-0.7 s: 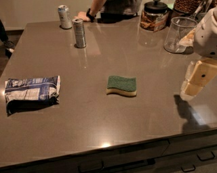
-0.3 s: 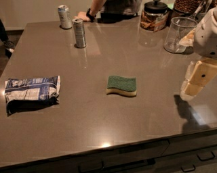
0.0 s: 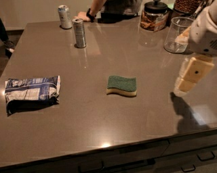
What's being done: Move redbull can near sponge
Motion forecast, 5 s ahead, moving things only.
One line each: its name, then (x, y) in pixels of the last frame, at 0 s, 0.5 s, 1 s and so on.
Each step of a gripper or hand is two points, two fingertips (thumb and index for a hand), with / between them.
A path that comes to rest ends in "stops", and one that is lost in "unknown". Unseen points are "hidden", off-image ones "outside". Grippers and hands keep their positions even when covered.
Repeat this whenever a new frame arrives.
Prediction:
robot gripper: (178, 94)/(175, 41) (159, 83)/(163, 36) (141, 73)/(151, 32) (124, 65)/(140, 29) (120, 64)/(137, 28) (115, 63)/(133, 29) (102, 60)/(121, 31) (85, 53)/(107, 29) (72, 46)/(97, 27) (64, 40)/(91, 24) (63, 36)/(90, 21)

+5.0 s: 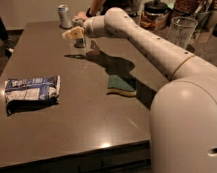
slim silver Red Bull can: (79, 33) (80, 32) (80, 32) (84, 28) (94, 27) (105, 30) (115, 37) (120, 45) (122, 52) (122, 57) (122, 58)
white soda can: (65, 17) (65, 17) (65, 17) (65, 17) (65, 17) (65, 17) (65, 17) (65, 16) (77, 9) (102, 2) (138, 2)
robot gripper: (63, 36)/(90, 21) (68, 32)/(85, 22) (72, 28)/(81, 23) (76, 24)/(84, 20) (86, 24)/(92, 19) (96, 28)/(102, 22) (107, 34)/(112, 28) (112, 42)/(117, 36) (114, 49)/(118, 42) (114, 54)/(118, 47) (114, 56)/(119, 49)
human hand: (76, 17)/(73, 19) (76, 17)/(73, 19) (76, 17)/(73, 19) (76, 17)/(73, 19) (76, 17)/(73, 19) (74, 13)/(71, 15) (67, 4)/(64, 3) (68, 13)/(61, 13) (81, 10)/(73, 9) (93, 4)/(87, 3) outside

